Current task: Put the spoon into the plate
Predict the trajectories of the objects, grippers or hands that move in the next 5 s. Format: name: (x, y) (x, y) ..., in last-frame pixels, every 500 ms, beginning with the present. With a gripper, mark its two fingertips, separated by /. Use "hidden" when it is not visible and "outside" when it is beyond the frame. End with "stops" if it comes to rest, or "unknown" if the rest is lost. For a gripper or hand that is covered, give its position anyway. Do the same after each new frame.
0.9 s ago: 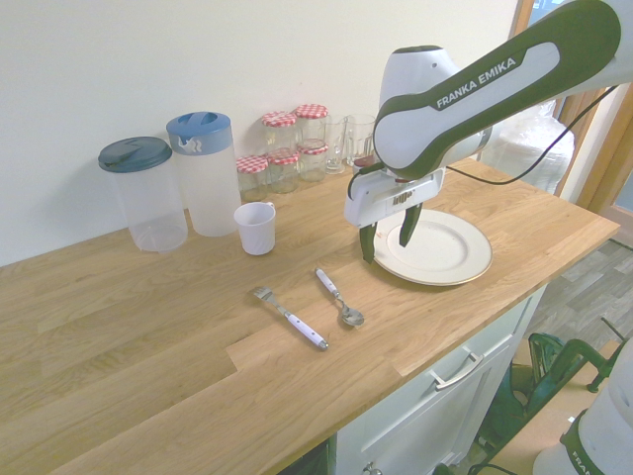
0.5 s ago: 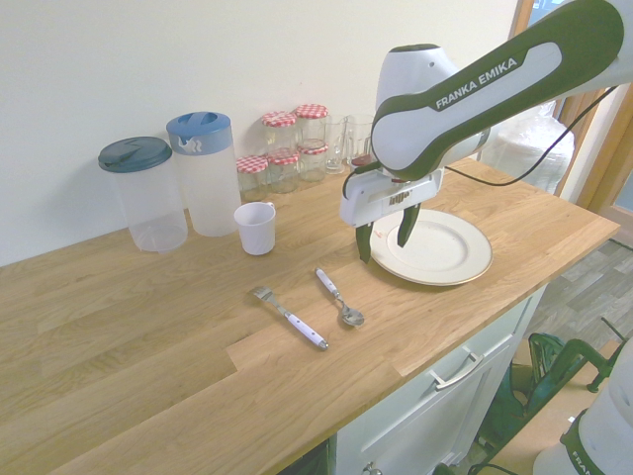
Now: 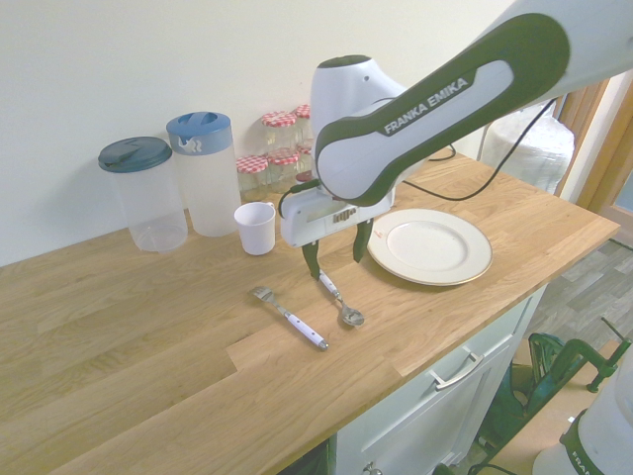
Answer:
spoon with white handle: (339, 299) (339, 299) (339, 299) (339, 300) (336, 303) (333, 302) (345, 278) (395, 238) (433, 236) (438, 242) (437, 242)
robot gripper: (318, 280)/(357, 262) (300, 299)/(338, 279) (300, 298)/(334, 281) (304, 296)/(329, 284) (309, 294)/(322, 287) (313, 287)/(320, 283) (325, 263)/(333, 259) (377, 224)/(384, 221) (415, 222)/(423, 220) (422, 229)/(430, 227) (415, 225)/(431, 221)

